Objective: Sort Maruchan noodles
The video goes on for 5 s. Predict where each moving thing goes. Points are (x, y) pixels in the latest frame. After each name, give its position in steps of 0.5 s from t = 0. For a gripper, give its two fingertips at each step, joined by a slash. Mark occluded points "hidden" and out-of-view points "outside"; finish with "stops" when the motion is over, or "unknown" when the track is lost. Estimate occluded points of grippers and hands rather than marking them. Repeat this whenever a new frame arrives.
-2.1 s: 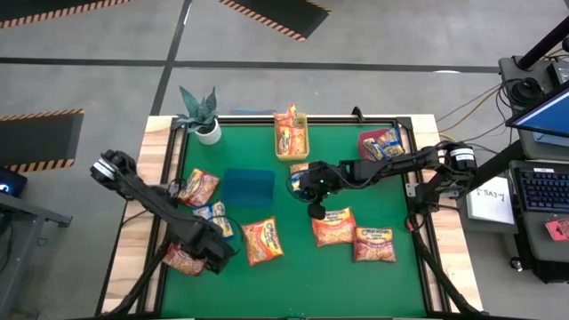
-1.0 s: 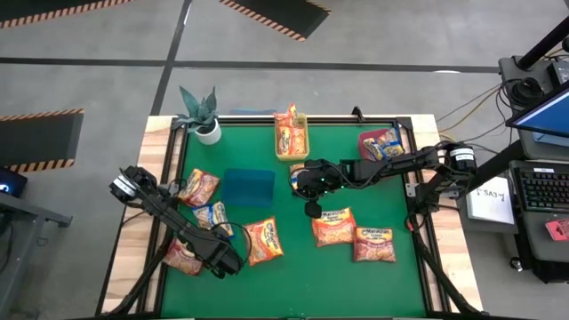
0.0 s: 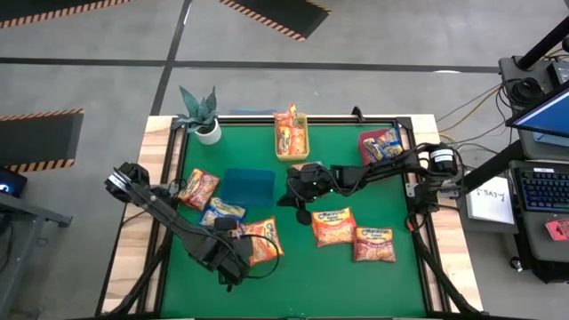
red Maruchan noodle packet: (230, 236) (247, 222) (255, 184) (260, 172) (263, 177) stops
robot's left gripper: (237, 250)/(237, 250) (246, 222)/(246, 222) (247, 165)/(247, 165) (262, 165)/(262, 165) (265, 172)/(265, 172) (267, 175)/(267, 175) (267, 177)/(268, 177) (270, 176)/(271, 177) (269, 175)/(272, 178) (263, 175)/(266, 182) (252, 173)/(254, 177)
robot's right gripper: (277, 204)/(277, 203) (282, 204)/(281, 199) (289, 186)/(288, 181) (296, 180)/(296, 175) (296, 181)/(296, 175) (299, 183)/(299, 177) (300, 183)/(299, 178) (300, 183)/(299, 178) (300, 183)/(299, 178) (300, 183)/(299, 178) (296, 181)/(295, 175)

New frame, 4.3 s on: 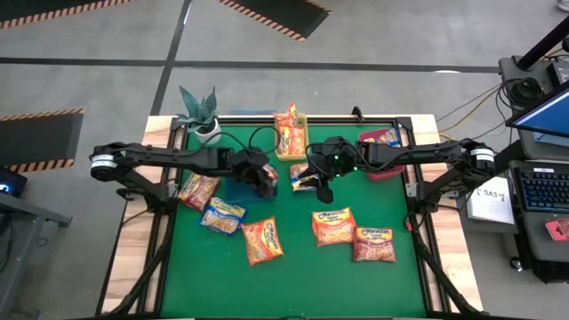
blue plastic container: (252, 184) (252, 184) (252, 184) (252, 188) (252, 196) stops
robot's left gripper: (268, 174)/(272, 179) (247, 170)/(249, 175) (254, 174)/(255, 176) (259, 180)/(260, 181) (265, 183)/(266, 185) (260, 183)/(260, 185) (251, 171)/(251, 173) (262, 167)/(262, 169) (268, 160)/(268, 163) stops
robot's right gripper: (300, 183)/(299, 178) (299, 183)/(299, 177) (286, 171)/(287, 167) (279, 177)/(279, 176) (275, 178)/(275, 178) (279, 178)/(279, 178) (290, 172)/(290, 172) (304, 173)/(304, 173) (318, 168)/(321, 166) (315, 161)/(325, 154) (318, 169)/(329, 163)

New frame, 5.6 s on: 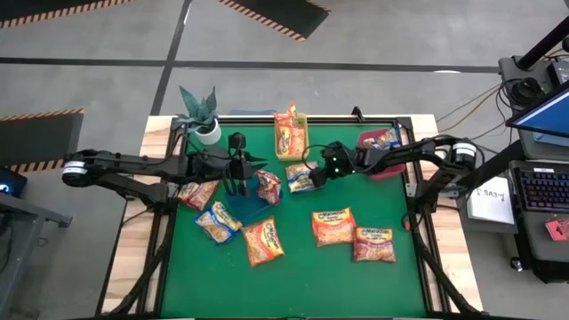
blue Maruchan noodle packet: (303, 177) (298, 177) (300, 176) (312, 158) (352, 149) (378, 147) (383, 145) stops
robot's right gripper: (308, 175)/(317, 171) (305, 176)/(310, 173) (307, 169)/(307, 169) (315, 154)/(315, 154) (364, 127)/(364, 127) (382, 126)/(383, 126) (390, 118)/(390, 118) (391, 129)/(391, 129) (380, 140)/(380, 140) (382, 147)/(382, 147) (375, 143)/(380, 140)

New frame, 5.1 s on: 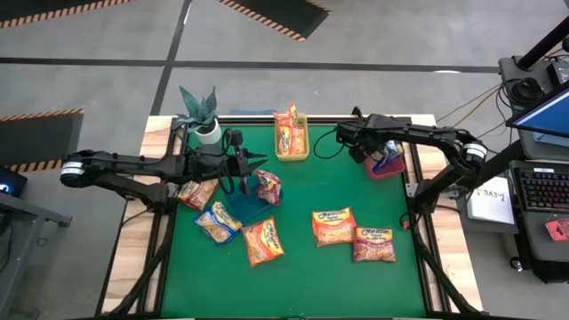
orange Maruchan noodle packet: (334, 227) (334, 227) (334, 227) (334, 227) (334, 227) (334, 228) (315, 199) stops
robot's left gripper: (267, 156)/(267, 158) (267, 156)/(267, 158) (267, 156)/(267, 158) (267, 156)/(267, 158) (267, 156)/(267, 158) (267, 156)/(267, 158) (267, 156)/(267, 158) (276, 168)/(277, 170) (294, 181)/(294, 184) (291, 172)/(291, 175) (289, 172)/(289, 175)
robot's right gripper: (375, 141)/(379, 138) (377, 144)/(377, 144) (373, 143)/(375, 142) (367, 136)/(371, 134) (338, 187)/(340, 184) (337, 231)/(337, 228) (312, 193)/(313, 190) (323, 182)/(324, 180) (330, 191)/(336, 188) (321, 194)/(332, 189) (312, 193)/(323, 188)

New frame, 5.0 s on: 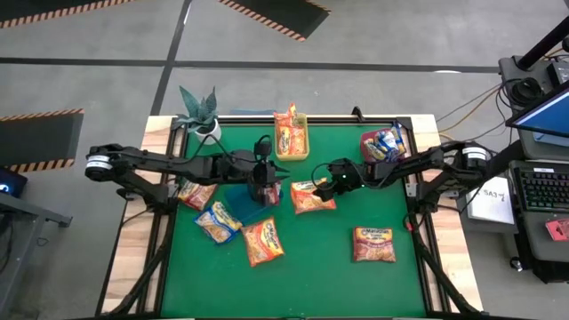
orange Maruchan noodle packet: (313, 196) (313, 195) (312, 194) (311, 192) (307, 186) (304, 176) (303, 147) (295, 135) (290, 140) stops
robot's left gripper: (289, 172)/(289, 175) (289, 172)/(289, 175) (283, 156)/(284, 159) (279, 149)/(279, 151) (277, 141)/(277, 143) (271, 136)/(271, 139) (259, 134)/(260, 136) (244, 126)/(245, 129) stops
robot's right gripper: (312, 193)/(323, 188) (311, 192)/(320, 187) (313, 190)/(318, 188) (315, 188)/(316, 187) (313, 184)/(313, 184) (311, 170)/(312, 170) (312, 139)/(312, 139) (298, 128)/(298, 128) (292, 137)/(291, 137) (291, 140)/(290, 136) (284, 146)/(283, 143)

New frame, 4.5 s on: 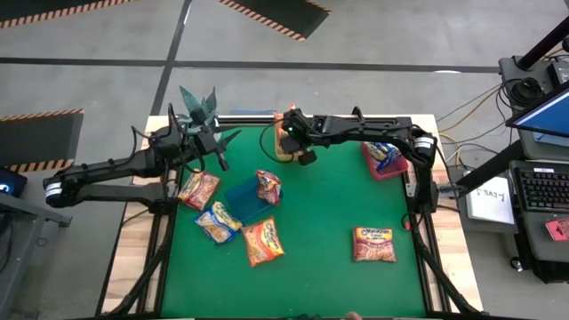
robot's left gripper: (240, 126)/(241, 129) (240, 126)/(241, 129) (240, 126)/(241, 129) (240, 126)/(241, 129) (240, 126)/(241, 129) (240, 126)/(241, 129) (243, 128)/(244, 130) (246, 137)/(247, 140) (252, 170)/(252, 172) (255, 170)/(255, 172) (258, 182)/(258, 184)
robot's right gripper: (291, 140)/(290, 136) (284, 146)/(283, 143) (284, 143)/(283, 139) (283, 135)/(283, 130) (284, 145)/(284, 144) (284, 140)/(284, 140) (293, 161)/(293, 160) (328, 226)/(328, 226) (382, 242)/(382, 242) (336, 228)/(336, 228) (395, 249)/(395, 249)

